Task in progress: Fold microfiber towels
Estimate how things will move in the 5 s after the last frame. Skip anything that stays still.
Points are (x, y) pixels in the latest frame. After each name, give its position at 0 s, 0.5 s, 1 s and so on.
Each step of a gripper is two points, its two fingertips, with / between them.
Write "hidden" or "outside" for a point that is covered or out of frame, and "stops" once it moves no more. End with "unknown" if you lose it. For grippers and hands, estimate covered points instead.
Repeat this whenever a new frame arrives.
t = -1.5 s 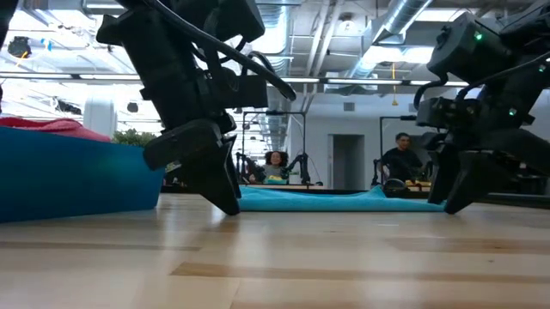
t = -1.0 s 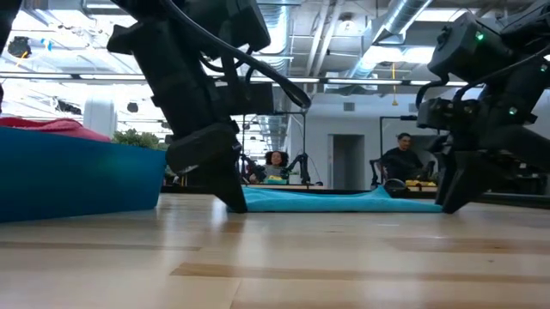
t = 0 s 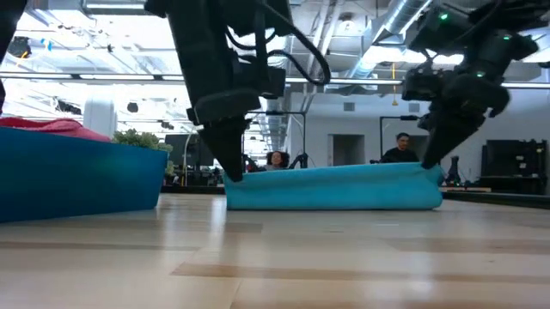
turquoise microfiber towel: (335, 189) (329, 187) (323, 185) (323, 187) (321, 187) (321, 194) stops
robot's left gripper: (235, 180)/(235, 180) (239, 177)/(239, 177) (246, 162)/(246, 162) (248, 170)/(248, 170) (244, 173)/(244, 173) (242, 171)/(244, 174) (277, 149)/(285, 149) (266, 187)/(266, 187) (250, 201)/(251, 201) stops
robot's right gripper: (426, 167)/(426, 167) (400, 154)/(400, 154) (395, 173)/(395, 173) (388, 172)/(388, 172) (379, 167)/(380, 167) (380, 167)/(383, 167) (376, 167)/(378, 170) (393, 188)/(395, 190) (386, 181)/(389, 184) (365, 187)/(369, 188) (353, 164)/(357, 167)

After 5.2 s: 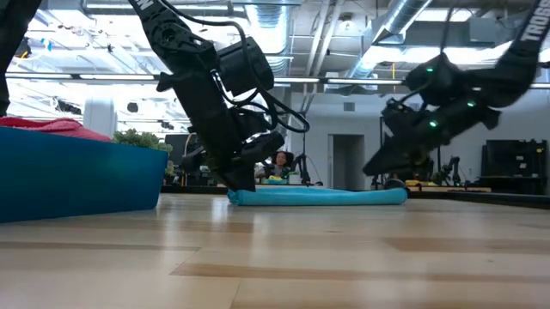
robot's left gripper: (252, 201)/(252, 201) (252, 201)/(252, 201) (253, 202)/(254, 202) (266, 197)/(266, 197) (268, 199)/(269, 199) (268, 197)/(268, 197) (268, 196)/(269, 196) (272, 194)/(272, 194) (261, 168)/(261, 168) (226, 184)/(255, 173) (236, 212)/(269, 195)
robot's right gripper: (363, 171)/(367, 174) (381, 204)/(386, 204) (358, 146)/(363, 150) (323, 193)/(330, 193) (309, 165)/(315, 167) (299, 199)/(306, 200) (307, 151)/(314, 154) (326, 206)/(333, 206) (323, 168)/(330, 169) (351, 85)/(356, 90) (370, 80)/(375, 85)

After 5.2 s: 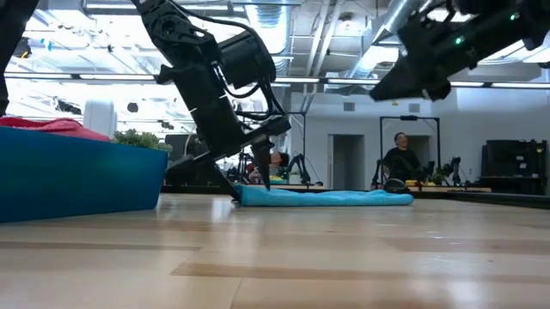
turquoise microfiber towel: (322, 197) (324, 197) (318, 191) (314, 185) (313, 184) (313, 182) (313, 180) stops
robot's left gripper: (239, 213)/(264, 201) (258, 208)/(259, 208) (257, 163)/(257, 163) (254, 162)/(254, 161) (266, 153)/(267, 153) (277, 144)/(277, 144) (280, 141)/(280, 141) (291, 130)/(291, 130) stops
robot's right gripper: (370, 95)/(374, 99) (363, 117)/(366, 120) (359, 121)/(361, 125) (323, 162)/(327, 165) (299, 208)/(305, 207) (298, 173)/(303, 174) (294, 201)/(300, 201) (288, 165)/(295, 166) (304, 198)/(311, 198) (303, 177)/(310, 178) (380, 170)/(386, 170)

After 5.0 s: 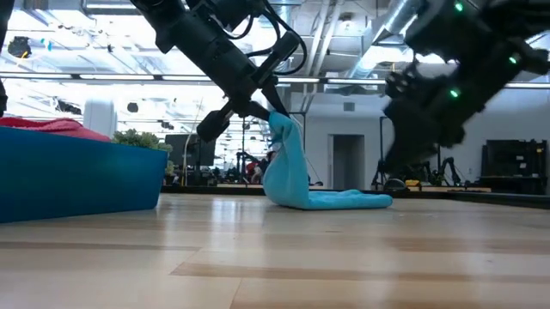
turquoise microfiber towel: (311, 177) (315, 179) (333, 183) (338, 184) (341, 187) (349, 192) stops
robot's left gripper: (295, 129)/(295, 129) (303, 135)/(303, 135) (341, 145)/(341, 144) (342, 143)/(342, 142) (342, 157)/(349, 151) (346, 168)/(363, 148) (352, 137)/(365, 111) (342, 101)/(355, 75) (341, 92)/(354, 65) stops
robot's right gripper: (380, 170)/(386, 170) (374, 194)/(381, 194) (370, 195)/(376, 195) (373, 196)/(379, 196) (368, 140)/(373, 144) (371, 130)/(375, 135) (413, 154)/(421, 161) (400, 175)/(419, 186) (391, 160)/(409, 177) (383, 181)/(403, 196) (386, 178)/(389, 180)

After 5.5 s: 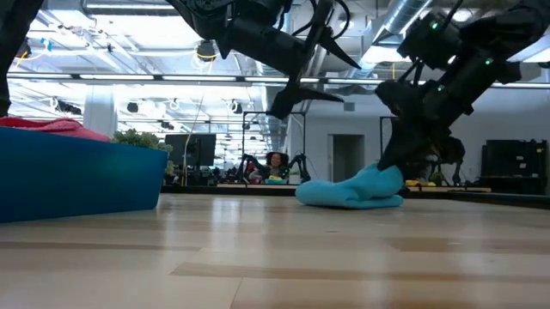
turquoise microfiber towel: (352, 190) (354, 191) (354, 191) (354, 192) (355, 194) (356, 195) (359, 195) (367, 195) (373, 188) (332, 159) (172, 95)
robot's left gripper: (346, 97)/(361, 67) (328, 122)/(351, 98) (337, 150)/(363, 128) (335, 183)/(363, 164) (312, 197)/(342, 180) (302, 192)/(331, 174) (335, 207)/(358, 183) (333, 213)/(349, 196) (352, 194)/(352, 193) (312, 121)/(312, 121) (150, 48)/(151, 47)
robot's right gripper: (381, 168)/(381, 168) (373, 151)/(381, 158) (383, 159)/(395, 168) (375, 176)/(387, 184) (382, 203)/(395, 206) (380, 197)/(393, 201) (376, 195)/(390, 199) (377, 195)/(390, 199) (378, 163)/(391, 170) (392, 130)/(401, 138) (392, 126)/(398, 134)

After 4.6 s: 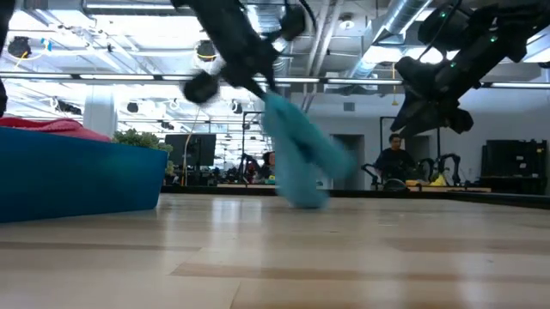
turquoise microfiber towel: (305, 152) (139, 81) (52, 83) (47, 100) (43, 117) stops
robot's left gripper: (284, 111)/(285, 111) (119, 33)/(121, 33) (16, 35)/(19, 35) outside/(4, 28) (130, 14)/outside outside (131, 24)/(136, 1) outside outside (124, 5)/outside (127, 23)/outside
robot's right gripper: (392, 130)/(400, 137) (391, 126)/(398, 134) (381, 115)/(387, 124) (381, 110)/(386, 120) (360, 16)/(360, 32) outside outside outside (434, 51)/(427, 65) (433, 65)/(426, 75) (428, 74)/(423, 83)

